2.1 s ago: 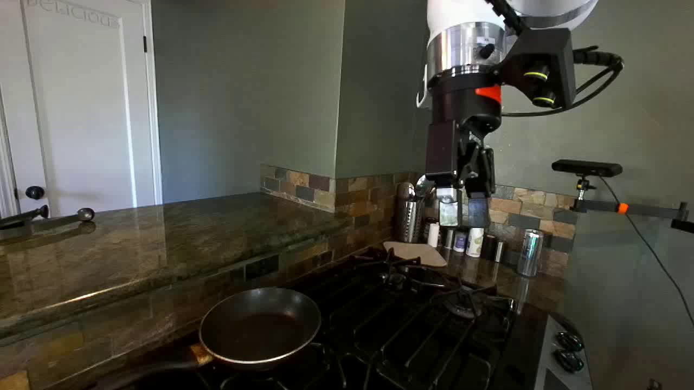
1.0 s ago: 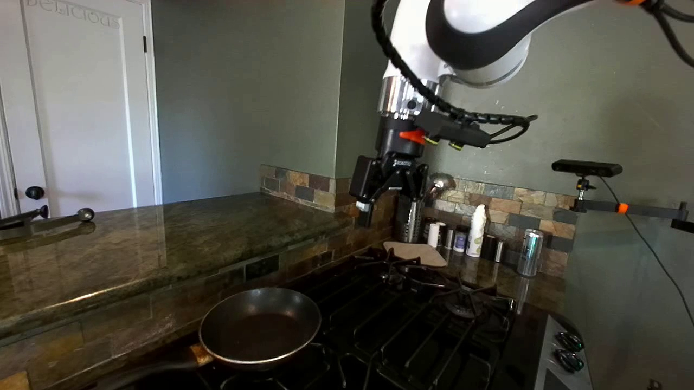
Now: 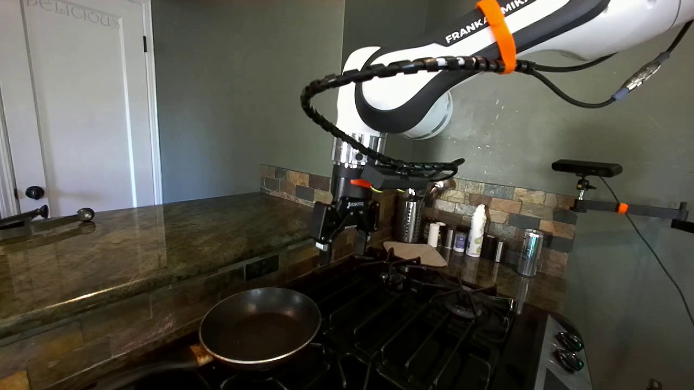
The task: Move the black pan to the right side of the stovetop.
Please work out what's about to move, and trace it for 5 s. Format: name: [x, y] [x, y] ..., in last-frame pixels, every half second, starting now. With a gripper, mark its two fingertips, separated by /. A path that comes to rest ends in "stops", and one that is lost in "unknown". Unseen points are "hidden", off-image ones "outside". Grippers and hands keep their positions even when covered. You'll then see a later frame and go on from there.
black frying pan: [250, 333] [250, 333] [250, 333] [249, 333] [248, 334] [252, 335] [256, 337] [258, 334] [274, 319] [276, 317] [283, 311]
gripper: [359, 254]/[327, 264] [343, 274]/[313, 289] [328, 288]/[300, 305] [319, 297]/[292, 313] [310, 309]/[298, 315] [308, 310]/[300, 315] [305, 308]/[302, 310] [307, 305]/[304, 306] [325, 291]/[323, 292] [327, 288]/[325, 289] [333, 285]/[331, 285]

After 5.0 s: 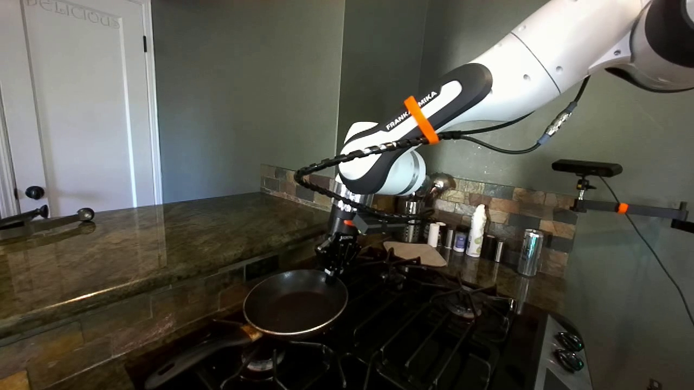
black frying pan: [283, 311] [297, 299] [311, 292] [321, 287] [325, 284] [340, 278] [358, 271] [368, 268] [373, 266] [381, 262] [387, 260]
gripper: [333, 285]/[331, 285] [345, 279]/[343, 279] [352, 277]/[350, 278] [365, 270]/[363, 271] [364, 269]/[362, 269] [377, 264]/[375, 265] [391, 261]/[390, 262] [399, 259]/[397, 259] [403, 254]/[402, 254] [407, 253]/[406, 253] [413, 252]/[412, 252]

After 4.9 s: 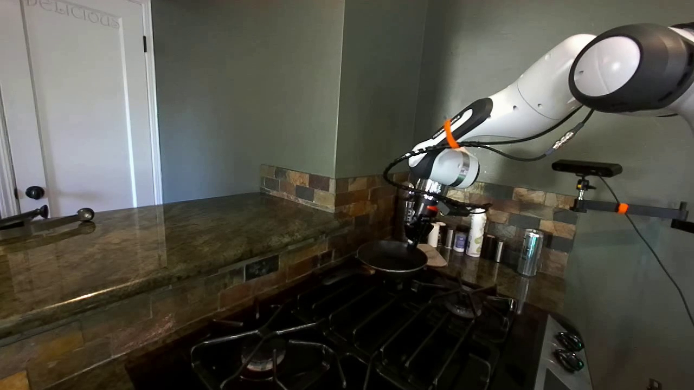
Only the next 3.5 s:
gripper: [412, 252]/[411, 252] [416, 251]/[414, 251] [421, 258]/[413, 259] [425, 250]/[410, 252] [423, 234]/[408, 236] [420, 215]/[407, 218] [421, 207]/[406, 213] [422, 207]/[407, 212]

